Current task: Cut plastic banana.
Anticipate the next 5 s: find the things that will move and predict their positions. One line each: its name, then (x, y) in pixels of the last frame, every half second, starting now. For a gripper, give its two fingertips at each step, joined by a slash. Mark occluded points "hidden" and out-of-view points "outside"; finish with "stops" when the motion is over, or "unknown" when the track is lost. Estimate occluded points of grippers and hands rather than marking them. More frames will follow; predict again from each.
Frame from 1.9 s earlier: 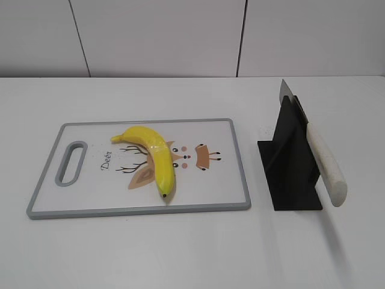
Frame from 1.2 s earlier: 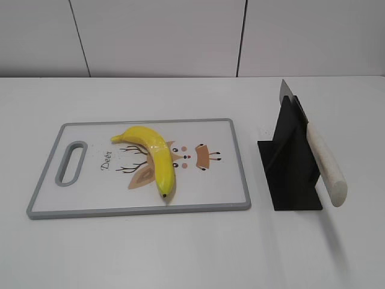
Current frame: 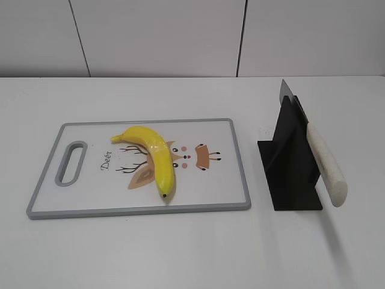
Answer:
knife with white handle: (310, 138) (310, 138) (310, 138) (310, 138) (317, 122) (327, 101) (304, 78) (256, 52) (218, 65) (182, 89) (174, 108)
robot's left gripper: outside outside outside outside outside outside outside outside (17, 36)/(33, 73) (105, 73)/(104, 102) (119, 113)/(119, 114)
robot's right gripper: outside outside (320, 171)/(369, 164) (307, 187)/(339, 185) (319, 190)/(333, 190) (335, 165)/(350, 166) (337, 102)/(351, 99) (305, 83)/(313, 75) (271, 88)/(271, 79) (236, 106)/(235, 98) (228, 115)/(227, 107)

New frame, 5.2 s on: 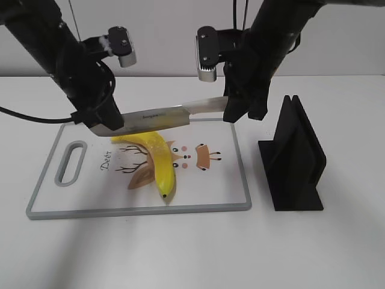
knife with white handle: (174, 116) (182, 135) (177, 116) (176, 76) (173, 74) (181, 49) (226, 49) (293, 77) (330, 101) (332, 111) (321, 120)
robot's left gripper: (123, 124)/(123, 125) (139, 142)/(139, 143) (135, 125)/(135, 125) (122, 83)/(122, 84) (113, 23)/(123, 62) outside/(10, 24) outside outside outside stops
robot's right gripper: (229, 121)/(227, 113) (232, 158)/(230, 151) (230, 126)/(229, 119) (234, 90)/(233, 82) (234, 91)/(232, 84) (239, 73)/(240, 65) (246, 70)/(256, 67) (306, 116)/(320, 116) (345, 157)/(360, 158) (343, 152)/(358, 152) (331, 166)/(345, 166)

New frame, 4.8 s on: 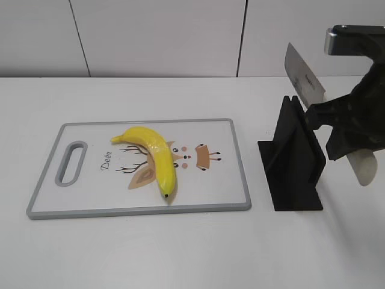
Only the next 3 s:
knife with white handle: (326, 113) (313, 130) (309, 137) stops
robot's right gripper: (338, 158)/(352, 158) (325, 174)/(338, 173) (306, 175)/(346, 174) (306, 147)/(357, 140) outside outside outside

